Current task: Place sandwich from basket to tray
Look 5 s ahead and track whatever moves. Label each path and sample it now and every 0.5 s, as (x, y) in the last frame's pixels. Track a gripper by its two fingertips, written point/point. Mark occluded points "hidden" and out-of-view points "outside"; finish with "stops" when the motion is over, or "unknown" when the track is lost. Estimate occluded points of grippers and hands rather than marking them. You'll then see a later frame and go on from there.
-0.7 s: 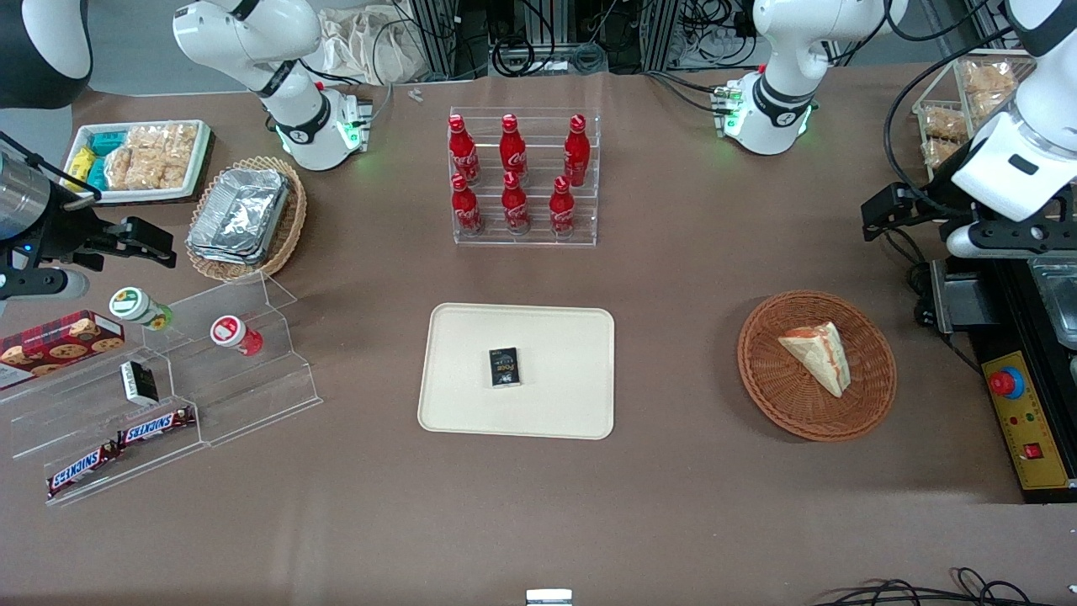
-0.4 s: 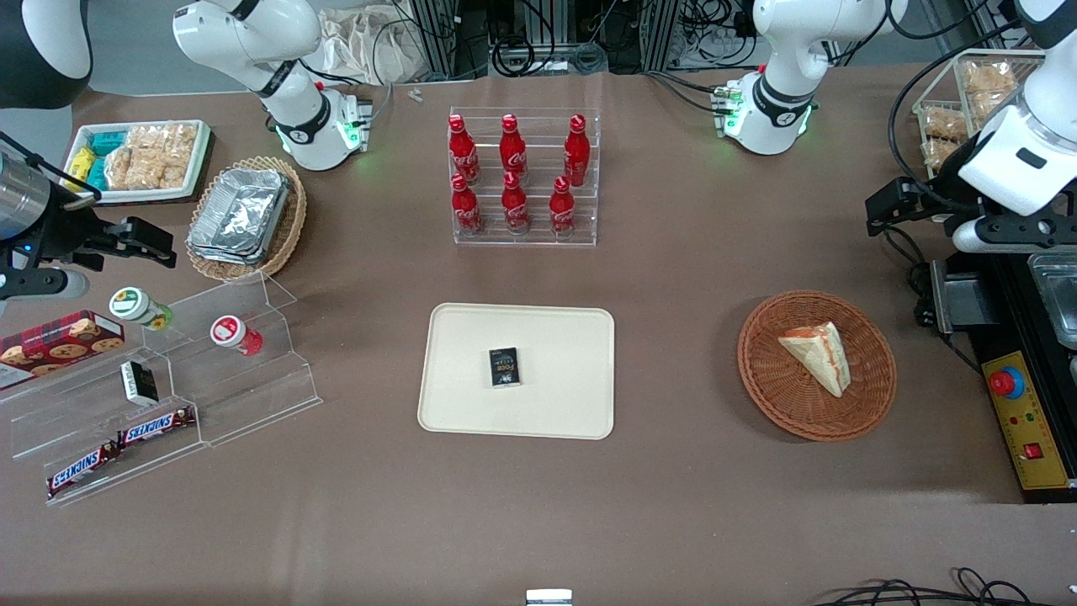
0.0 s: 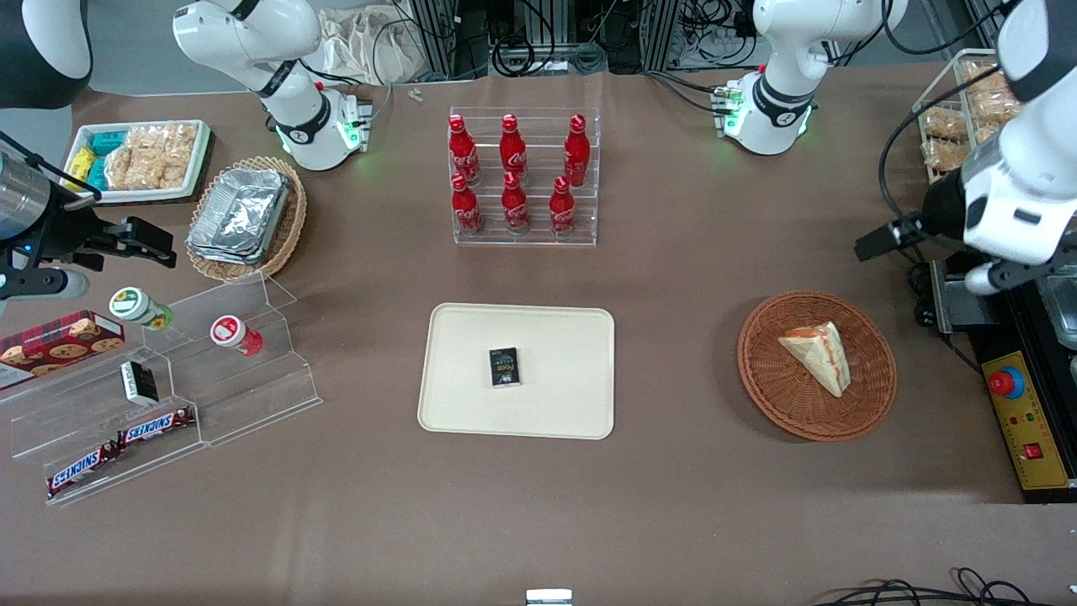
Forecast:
wrapped triangular sandwich: (818, 357) (818, 357) (818, 357) (818, 357) (835, 344) (774, 317) (700, 316) (656, 339) (612, 363) (597, 370) (597, 370)
gripper: (865, 264)/(922, 242) (840, 330)/(875, 296) (816, 356)/(844, 324) (810, 366)/(832, 341) (828, 361)/(839, 349) (795, 303)/(806, 298) (649, 311)/(660, 309) (599, 354)/(607, 354) (592, 365)/(608, 364) (583, 367)/(610, 365) (596, 380)/(645, 370)

